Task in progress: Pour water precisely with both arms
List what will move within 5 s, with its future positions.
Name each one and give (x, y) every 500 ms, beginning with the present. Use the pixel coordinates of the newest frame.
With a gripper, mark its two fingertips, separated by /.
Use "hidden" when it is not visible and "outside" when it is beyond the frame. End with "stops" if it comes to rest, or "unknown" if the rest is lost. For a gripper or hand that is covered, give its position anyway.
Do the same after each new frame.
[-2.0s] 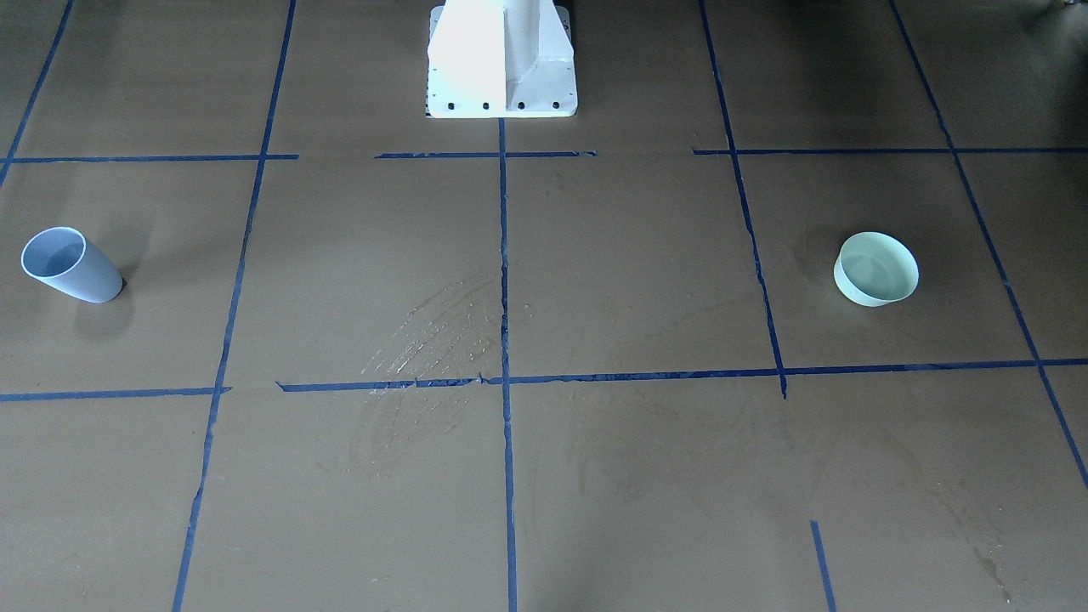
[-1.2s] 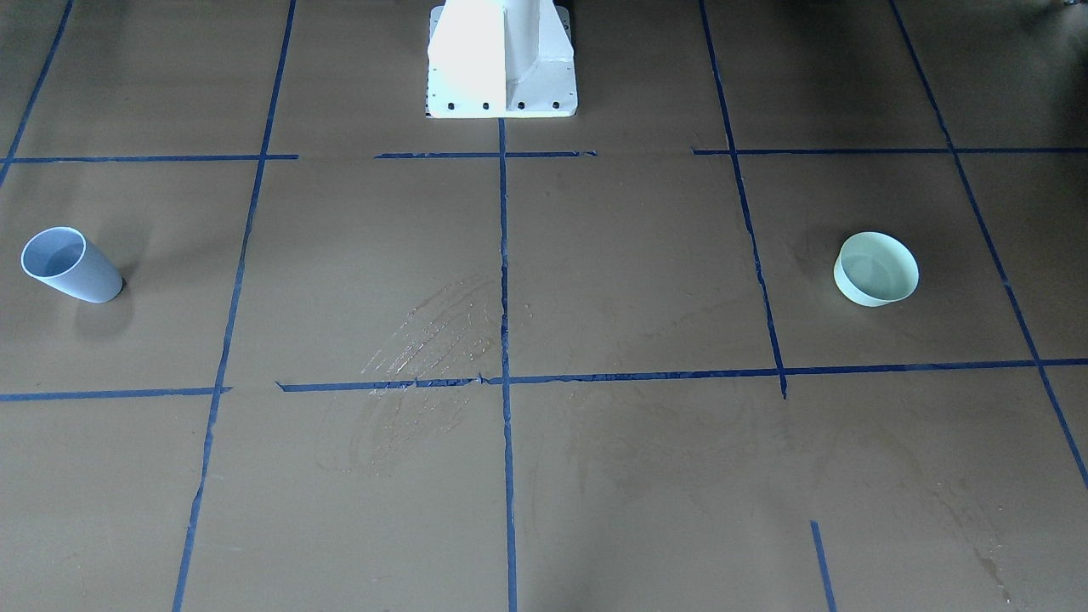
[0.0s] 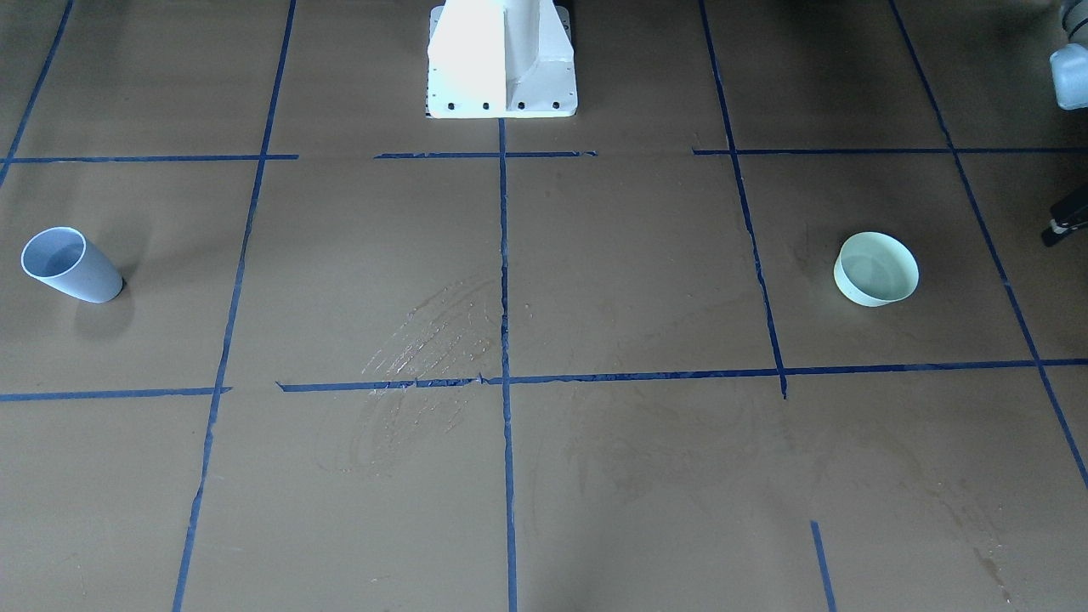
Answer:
pale green bowl: (876, 269) (876, 269) (876, 269) (870, 269) (860, 269) (752, 276) (639, 283) (527, 290) (512, 295) (504, 301) (503, 301)
robot's left gripper: outside/(1043, 244) (991, 258)/(942, 257) (933, 265)/(887, 265) (910, 268)/(880, 268) (885, 272)/(884, 272) (841, 299)/(839, 299) (699, 306)/(697, 307) (553, 292)/(552, 292) (528, 297)/(527, 298) (538, 300)/(533, 300) (576, 299)/(528, 308)

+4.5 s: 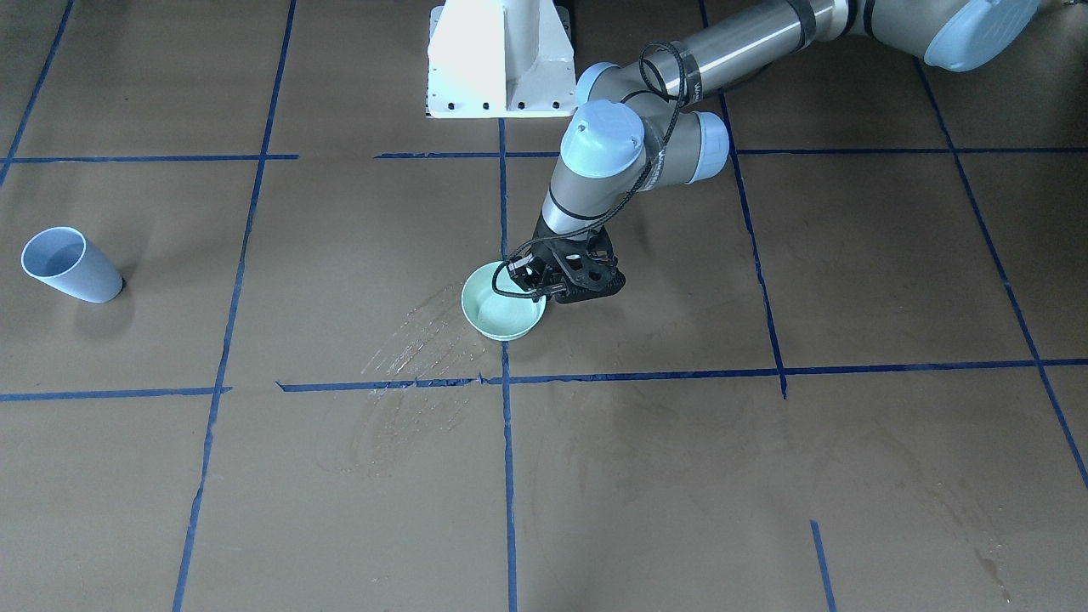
robot's left gripper: (539, 299)/(532, 301) (583, 299)/(533, 307) (701, 288)/(642, 291) (743, 275)/(683, 273) stops
robot's right gripper: outside outside outside outside (36, 177)/outside (101, 188)/(32, 190) (116, 205)/(49, 204) (120, 231)/(56, 227) (119, 255)/(57, 249) (109, 270)/(47, 262) (116, 283)/(53, 275)

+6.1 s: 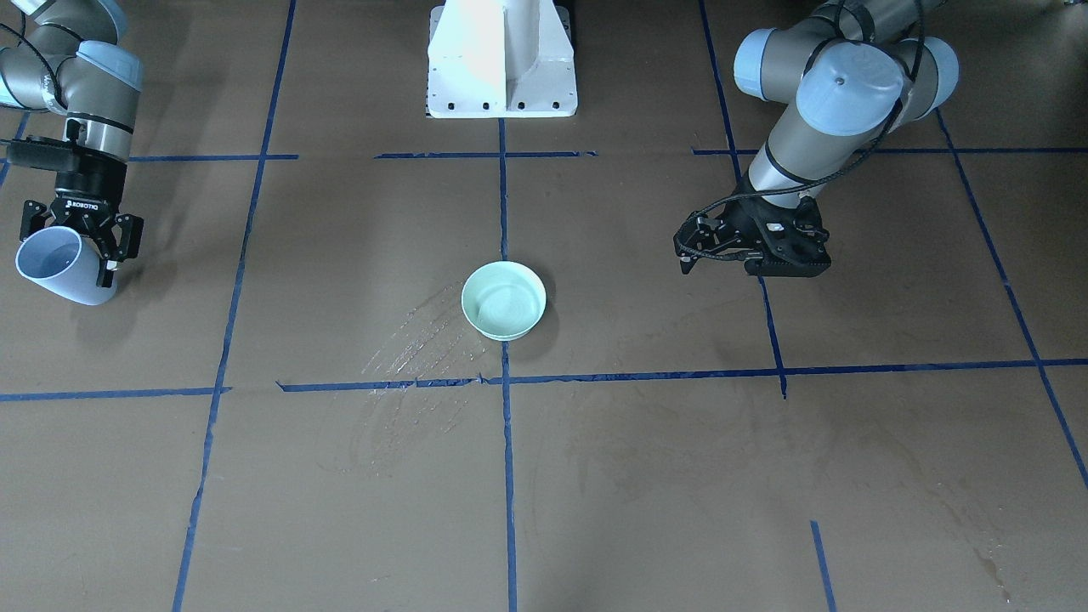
light blue cup: (65, 267) (114, 264) (177, 261) (268, 260) (359, 259) (402, 258) (415, 260) (420, 270) (424, 277) stops
robot's right gripper: (103, 288)/(50, 281) (128, 280)/(70, 275) (216, 287)/(155, 283) (324, 289)/(266, 286) (403, 284)/(350, 279) (421, 280)/(371, 276) (428, 282)/(383, 277) (430, 290)/(389, 284) (435, 300)/(400, 292) (435, 296)/(407, 286) (435, 295)/(408, 284)

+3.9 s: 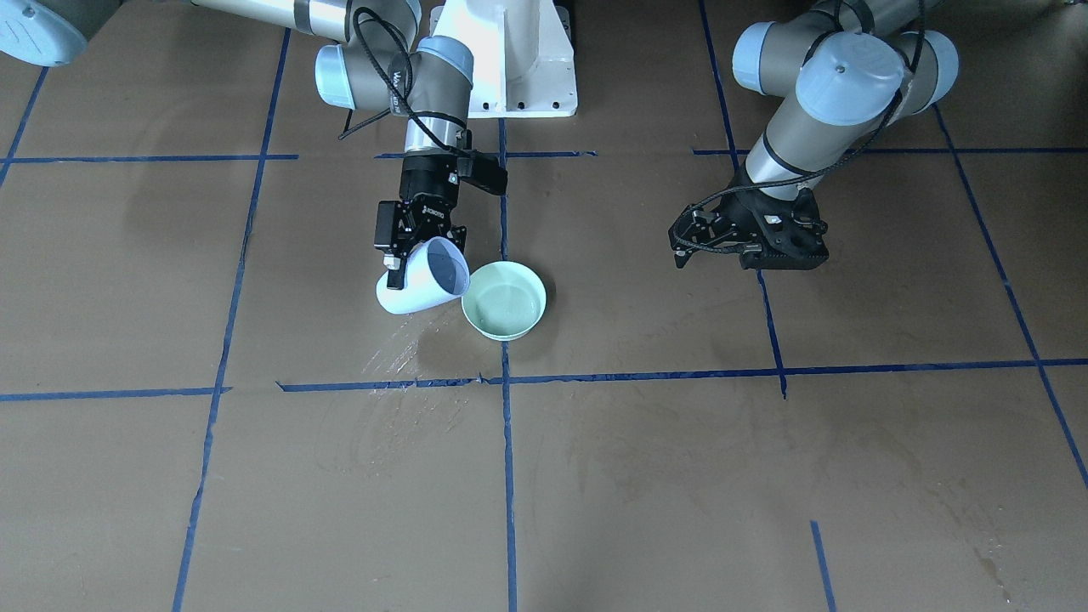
light blue cup: (423, 277) (426, 275) (428, 274) (430, 272) (434, 270) (439, 268) (422, 261) (394, 252) (365, 243) (286, 248) (173, 262)
robot's right gripper: (433, 298)/(397, 291) (435, 297)/(406, 287) (435, 295)/(408, 284) (435, 295)/(409, 284) (437, 293)/(411, 282) (440, 293)/(413, 281) (456, 287)/(423, 275) (468, 270)/(417, 265) (418, 272)/(356, 269) (335, 275)/(264, 270) (231, 295)/(159, 284)

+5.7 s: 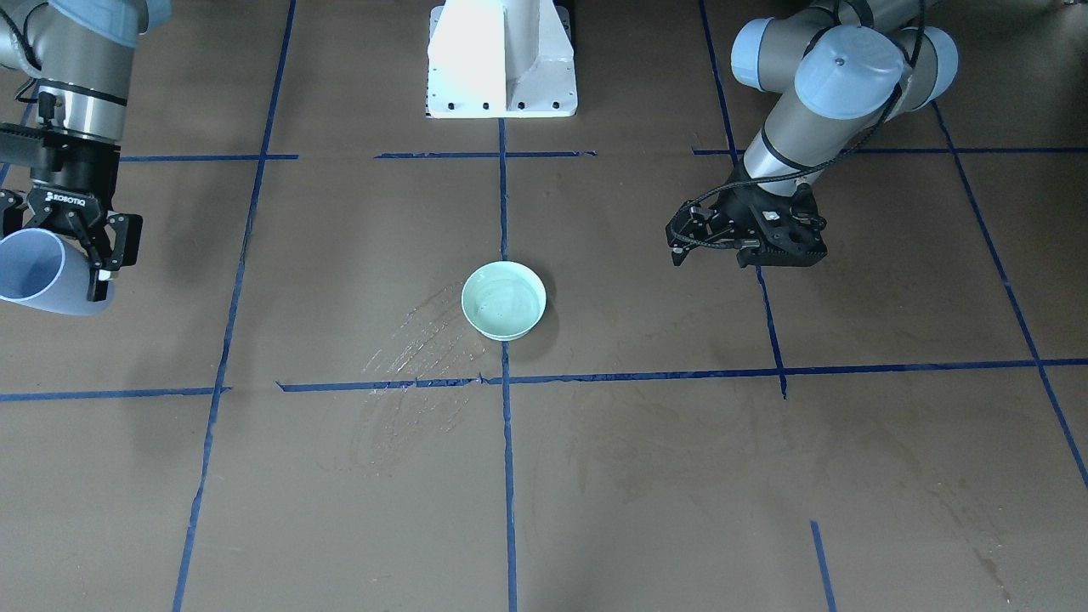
light blue cup: (49, 272) (17, 301) (9, 308) (2, 314) (7, 313) (28, 311) (49, 310) (58, 309) stops
robot's right gripper: (99, 302)/(35, 289) (59, 326)/(1, 315) (36, 336)/outside (30, 340)/outside (41, 338)/outside (81, 333)/(27, 322) (95, 332)/(41, 322) (95, 332)/(42, 321) (100, 329)/(38, 318) (101, 328)/(36, 316) (94, 323)/(27, 311)

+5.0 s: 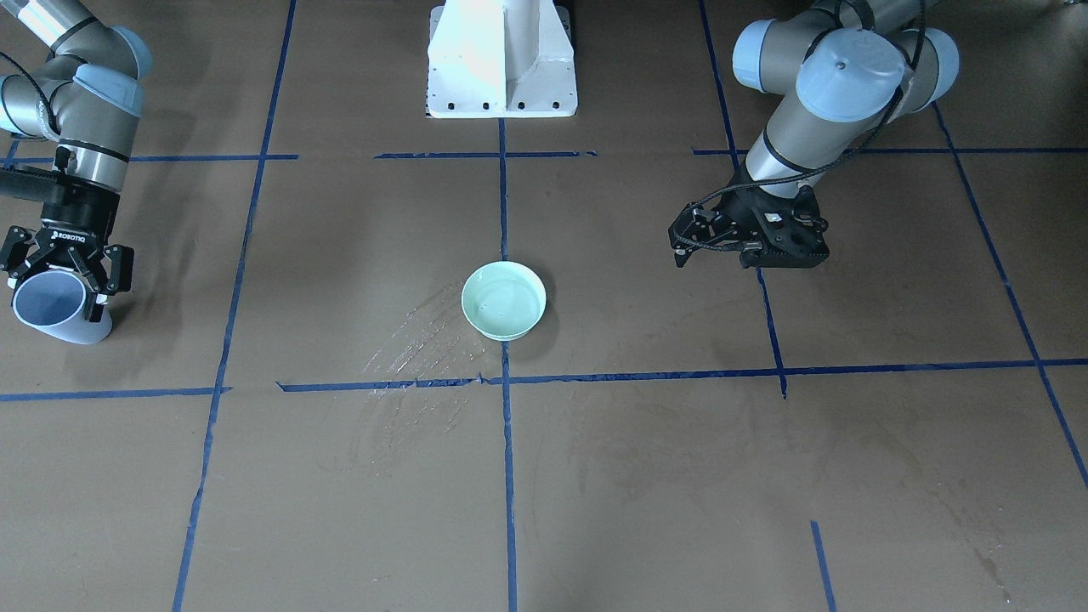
robot's left gripper: (738, 266)/(678, 265) (737, 266)/(677, 265) (736, 266)/(676, 264) (736, 266)/(676, 264) (732, 265)/(672, 264) (709, 266)/(648, 266) (649, 274)/(587, 276) (600, 280)/(539, 283) (582, 284)/(523, 290) (570, 289)/(513, 297) (564, 293)/(512, 301)
robot's right gripper: (92, 322)/(26, 310) (85, 320)/(18, 308) (77, 307)/(9, 296) (81, 300)/(10, 290) (32, 318)/outside outside outside outside outside stops

